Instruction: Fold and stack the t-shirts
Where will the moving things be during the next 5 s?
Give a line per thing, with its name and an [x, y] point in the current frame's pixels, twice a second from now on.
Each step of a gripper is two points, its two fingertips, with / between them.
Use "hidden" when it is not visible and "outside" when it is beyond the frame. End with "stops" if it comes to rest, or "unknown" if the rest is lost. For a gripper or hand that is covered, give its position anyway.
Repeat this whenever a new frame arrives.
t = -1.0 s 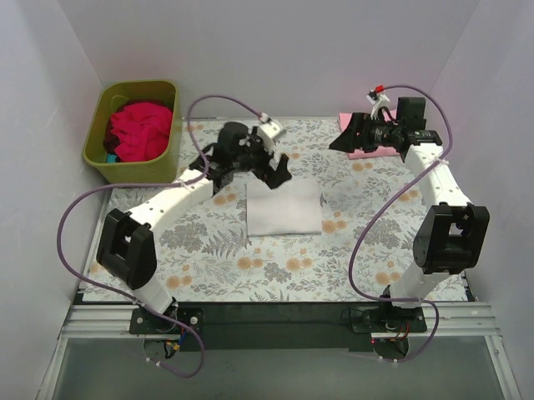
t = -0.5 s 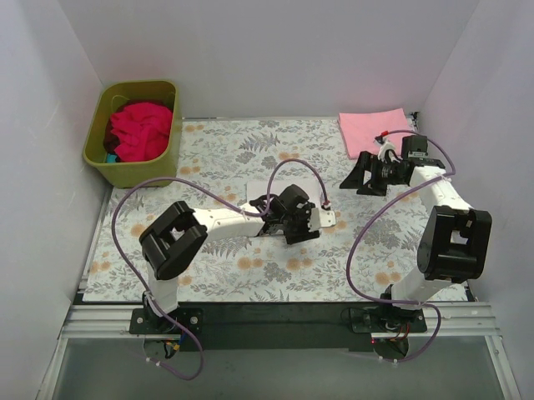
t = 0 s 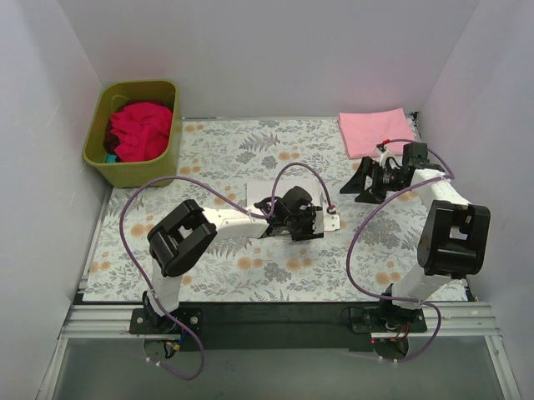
folded white t-shirt: [284, 208] [284, 208] [284, 208] [286, 208] [286, 208] [287, 206] [293, 192] [311, 154] [332, 133] [340, 125] [348, 119]
robot's left gripper: [313, 225]/[313, 236] [317, 228]/[318, 236] [319, 230]/[319, 231] [323, 221]/[323, 222] [323, 221]/[323, 223] [322, 220]/[323, 222] [304, 203]/[312, 223] [271, 213]/[286, 234] [265, 218]/[281, 238] stops
robot's right gripper: [341, 191]/[355, 199] [339, 198]/[352, 207] [325, 210]/[337, 223] [317, 205]/[326, 217] [313, 203]/[319, 212] [309, 201]/[311, 205] [310, 176]/[310, 176] [325, 148]/[325, 148] [347, 114]/[347, 114] [349, 110]/[349, 110] [354, 104]/[354, 104]

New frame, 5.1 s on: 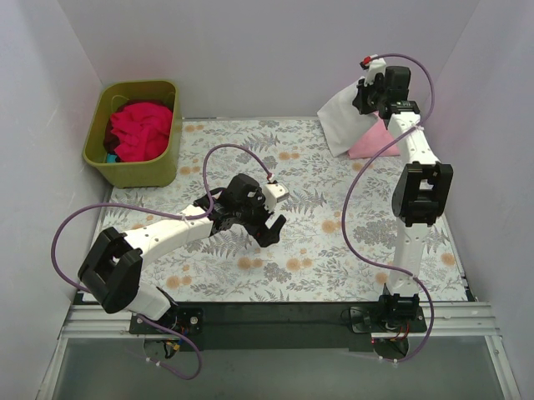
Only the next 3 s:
folded white t-shirt: [349, 118] [356, 118] [364, 124] [370, 129] [372, 130] stops
robot's left gripper: [264, 220]/[279, 240] [264, 220]/[279, 240] [262, 223]/[278, 243] [263, 227]/[278, 247] [262, 228]/[277, 248] [255, 205]/[273, 219] [236, 182]/[258, 188]
robot's right gripper: [355, 102]/[355, 102] [365, 101]/[365, 101] [379, 101]/[379, 101] [385, 114]/[385, 114] [383, 119]/[399, 109] [390, 97]/[415, 85] [375, 118]/[399, 110]

